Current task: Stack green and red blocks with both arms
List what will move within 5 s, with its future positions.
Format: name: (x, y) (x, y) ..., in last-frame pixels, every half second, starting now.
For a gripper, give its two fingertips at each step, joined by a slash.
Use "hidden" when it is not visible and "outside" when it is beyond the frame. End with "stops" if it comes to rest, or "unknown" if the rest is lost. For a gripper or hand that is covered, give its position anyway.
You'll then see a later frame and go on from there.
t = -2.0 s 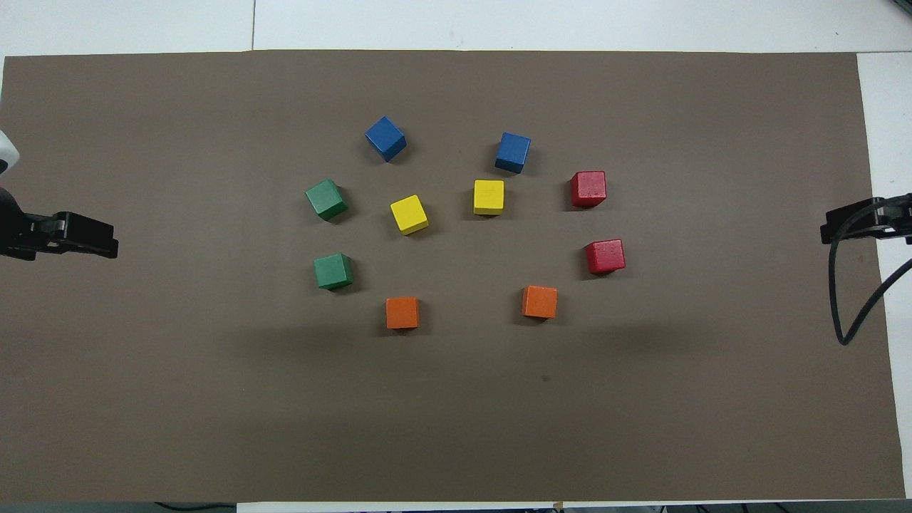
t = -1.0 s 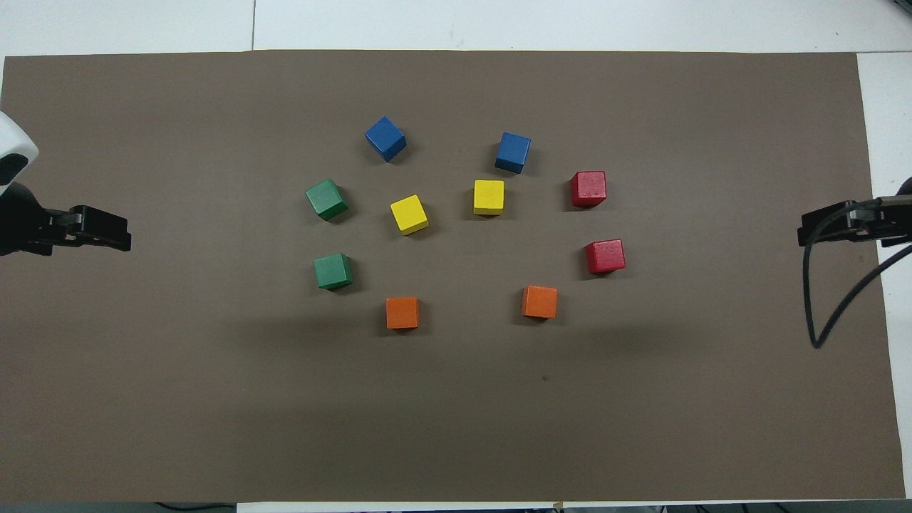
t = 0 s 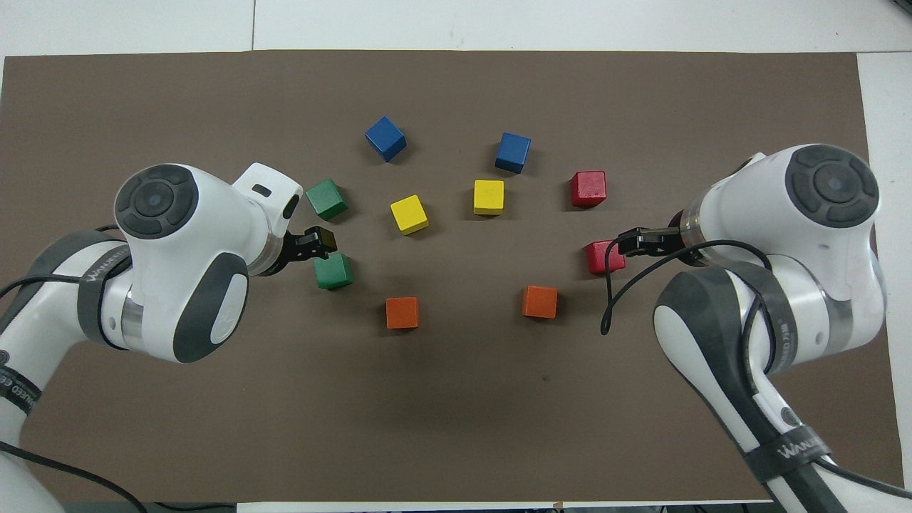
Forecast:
green block: (332, 271) (332, 271) (332, 271) (321, 267) (266, 249) (190, 238) (170, 235) (178, 239) (185, 242) stops
red block: (604, 256) (604, 256) (604, 256) (604, 256) (604, 256) (604, 256) (604, 256) (634, 243) (708, 230) (743, 229) (735, 232)
robot's left gripper: (319, 249)/(265, 265) (345, 259)/(295, 273) (356, 266)/(307, 279) (349, 270)/(317, 279) (299, 253)/(270, 260) (199, 241)/(169, 243) (181, 236)/(151, 239) (193, 241)/(163, 242) (196, 242)/(167, 244) (197, 243)/(168, 246) (197, 223)/(146, 230)
robot's right gripper: (692, 248)/(633, 248) (666, 251)/(610, 256) (651, 245)/(599, 250) (641, 246)/(590, 252) (636, 244)/(586, 250) (635, 247)/(585, 252) (630, 244)/(585, 249) (627, 246)/(598, 248) (740, 213)/(706, 213) (766, 221)/(734, 222) (750, 223)/(719, 223)

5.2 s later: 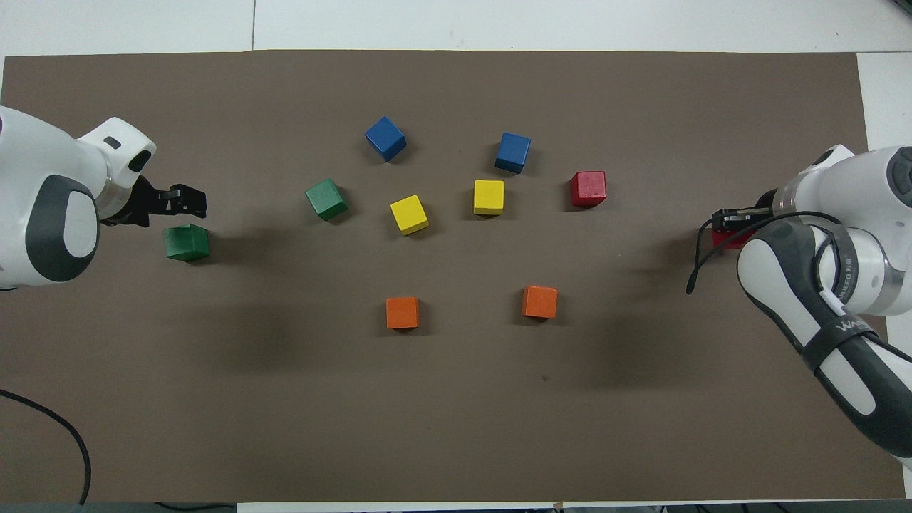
green block: (326, 200) (326, 200) (326, 200) (328, 200) (329, 201) (324, 203) (253, 215) (162, 229) (155, 231) (160, 235) (162, 239)
red block: (589, 188) (589, 188) (589, 188) (589, 188) (589, 188) (589, 188) (589, 188) hidden (700, 171) (725, 191) (750, 215)
robot's left gripper: (203, 201)/(150, 211) (283, 171)/(231, 190) (331, 176)/(285, 199) (348, 194)/(306, 219) (347, 192)/(305, 217) (341, 195)/(314, 212) (278, 208)/(248, 218) (169, 238)/(135, 239) (175, 234)/(143, 235) (185, 238)/(154, 245) (177, 241)/(147, 247)
robot's right gripper: (749, 224)/(719, 225) (746, 225)/(716, 226) (742, 225)/(712, 226) (756, 206)/(702, 208) (670, 186)/(616, 189) (630, 170)/(579, 173) (615, 174)/(565, 177) (605, 184)/(576, 184) (687, 167)/(654, 167) (768, 188)/(734, 188) (768, 209)/(736, 209)

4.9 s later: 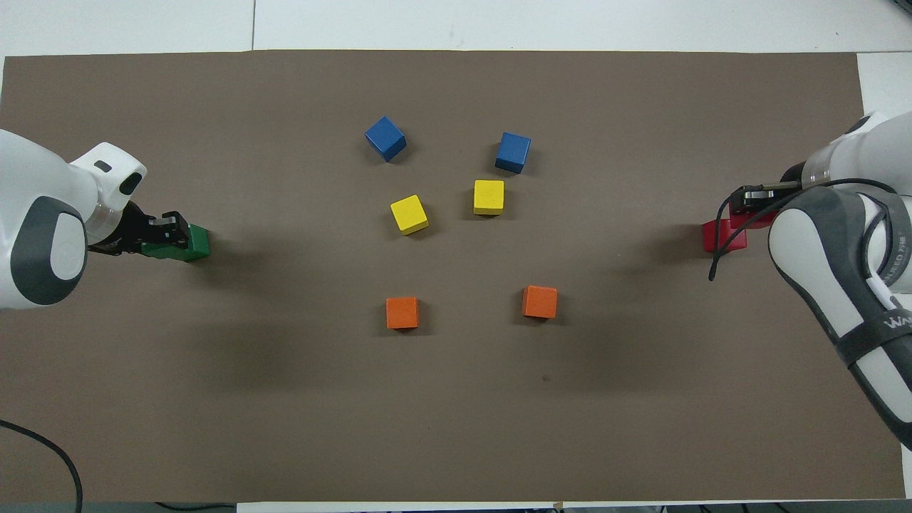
red block: (752, 212) (742, 224) stops
robot's left gripper: (180, 240)/(149, 247) (178, 239)/(148, 245) (182, 243)/(152, 249) (188, 239)/(142, 249) (180, 232)/(126, 243) (110, 236)/(43, 251) (68, 259)/outside (88, 238)/(9, 249) (90, 237)/(14, 248) (99, 238)/(23, 245) (97, 241)/(20, 247)
robot's right gripper: (768, 206)/(736, 206) (760, 218)/(729, 218) (753, 225)/(723, 225) (753, 226)/(723, 226) (755, 224)/(725, 224) (755, 223)/(725, 223) (755, 223)/(725, 223) (761, 223)/(718, 224) (771, 220)/(717, 220) (835, 202)/(769, 204) outside/(833, 228)

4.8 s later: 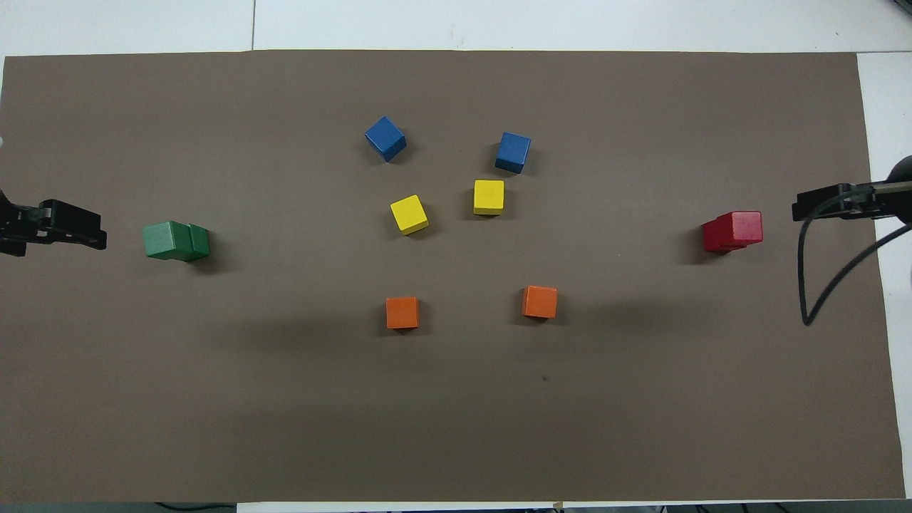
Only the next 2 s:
robot's right gripper: (899, 218)/(819, 221) outside/(839, 232) outside/(833, 237) stops

